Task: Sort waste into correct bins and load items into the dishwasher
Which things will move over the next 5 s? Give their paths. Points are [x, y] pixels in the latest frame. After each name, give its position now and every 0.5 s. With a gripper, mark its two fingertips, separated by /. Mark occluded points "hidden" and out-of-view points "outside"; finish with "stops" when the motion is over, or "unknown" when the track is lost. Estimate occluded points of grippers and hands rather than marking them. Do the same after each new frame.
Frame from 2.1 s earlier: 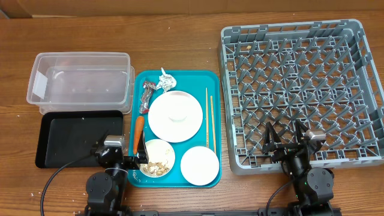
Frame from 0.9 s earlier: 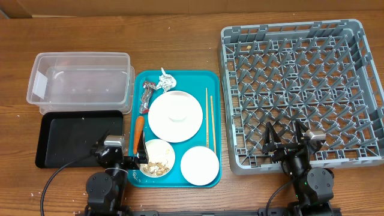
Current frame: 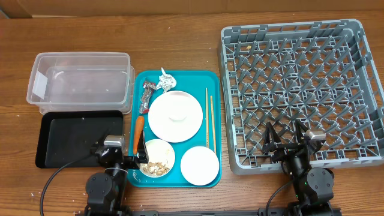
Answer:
white cup: [177, 110] [177, 110] [177, 110] [177, 110] [177, 110] [179, 110] [185, 96] [198, 88] [213, 88] [213, 92] [256, 100]
left gripper: [109, 129]/[143, 131] [108, 119]/[145, 124] [108, 110]/[146, 120] [136, 97]/[162, 108] [175, 93]/[181, 107] [180, 101]/[178, 116] [180, 88]/[179, 99] [190, 81]/[188, 91] [202, 80]/[200, 90] [203, 81]/[201, 91] [195, 75]/[195, 78]
right gripper: [268, 123]/[298, 121] [266, 124]/[292, 122] [273, 125]/[302, 121] [268, 125]/[283, 114] [258, 123]/[255, 106] [257, 124]/[253, 107] [254, 120]/[248, 102] [236, 111]/[238, 91] [212, 101]/[227, 80] [209, 103]/[226, 82] [250, 108]/[264, 91]

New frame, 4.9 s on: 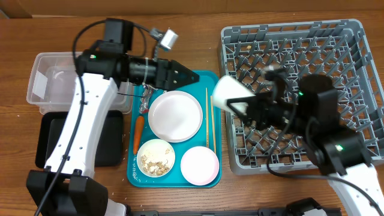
white cup: [233, 95] [321, 113] [307, 130] stops
large pale pink plate: [175, 116] [175, 116] [175, 116] [175, 116] [175, 116] [175, 116] [175, 116] [175, 116] [175, 116] [195, 104] [215, 91]
left gripper: [199, 76]/[199, 79] [184, 73]/[184, 76] [190, 92]/[189, 96] [189, 100]/[186, 110] [188, 108]/[183, 123] [187, 110]/[182, 128] [169, 96]/[167, 116] [160, 71]/[160, 93] [163, 70]/[163, 94] stops
right gripper: [227, 103]/[243, 86] [313, 124]/[321, 107] [312, 133]/[304, 110] [308, 126]/[301, 106] [305, 120]/[298, 101] [289, 120]/[280, 102] [230, 120]/[223, 107] [193, 124]/[194, 112] [192, 123]/[194, 116] [212, 114]/[215, 107] [233, 105]/[235, 97]

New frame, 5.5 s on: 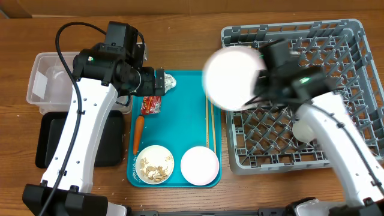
large pale pink plate: [235, 78] [330, 37] [340, 56] [333, 77] [331, 78] stops
wooden chopstick: [207, 119] [207, 119] [207, 119] [207, 119] [207, 119] [207, 119] [204, 119] [200, 119] [199, 119] [199, 119] [197, 114]
right gripper: [253, 96]/[256, 88] [335, 50]/[339, 44] [346, 53]/[350, 49] [320, 71]/[326, 68] [267, 90]/[275, 89] [213, 110]/[223, 110] [200, 108]/[211, 108] [198, 101]/[209, 101] [196, 104]/[207, 104] [193, 113]/[204, 114] [203, 103]/[214, 104]

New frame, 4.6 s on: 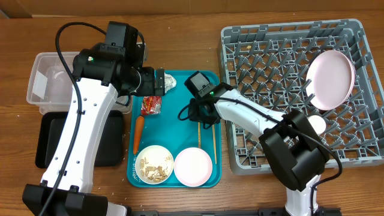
wooden chopstick: [199, 119] [196, 113] [194, 106] [194, 106] [195, 107] [203, 109] [196, 108] [194, 111] stops
right gripper: [193, 115]/[204, 116] [205, 100]/[216, 101] [218, 85]/[228, 85] [202, 96]/[212, 98] [191, 106]/[201, 109] [199, 107]/[208, 110] [192, 107]/[200, 109] [194, 101]/[205, 103] [197, 98]/[208, 100] [192, 108]/[203, 110] [190, 109]/[200, 110]

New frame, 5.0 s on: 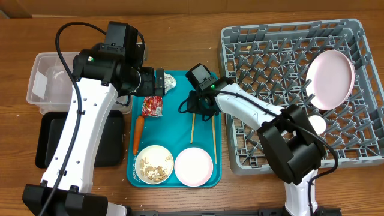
wooden chopstick: [194, 111] [199, 107] [212, 84] [249, 93] [237, 110] [235, 114] stops
wooden chopstick: [214, 129] [214, 129] [214, 129] [214, 129] [214, 129] [214, 129] [214, 129] [208, 130] [200, 131] stops
right gripper: [190, 109]/[200, 110] [197, 105]/[201, 106] [211, 83]/[215, 83] [247, 91]/[251, 91] [232, 99]/[240, 99] [209, 108]/[219, 108] [201, 113]/[213, 114] [197, 115]/[209, 115] [194, 110]/[203, 111] [215, 91]/[225, 92] [224, 93]/[234, 94]

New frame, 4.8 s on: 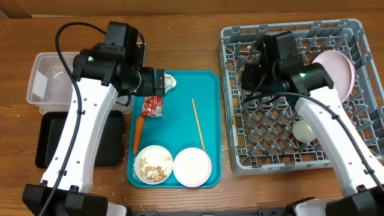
wooden chopstick: [200, 131] [200, 131] [194, 133] [194, 133] [194, 133] [194, 133] [194, 133] [199, 123] [205, 101] [240, 83] [243, 104]
right gripper: [243, 83]/[253, 84] [196, 109]/[207, 109] [187, 117]/[197, 117] [188, 113]/[198, 113] [189, 105]/[199, 106] [187, 110]/[197, 111] [190, 118]/[194, 118] [195, 107]/[199, 107] [201, 82]/[205, 82] [238, 67]/[242, 67] [238, 78]/[243, 78]

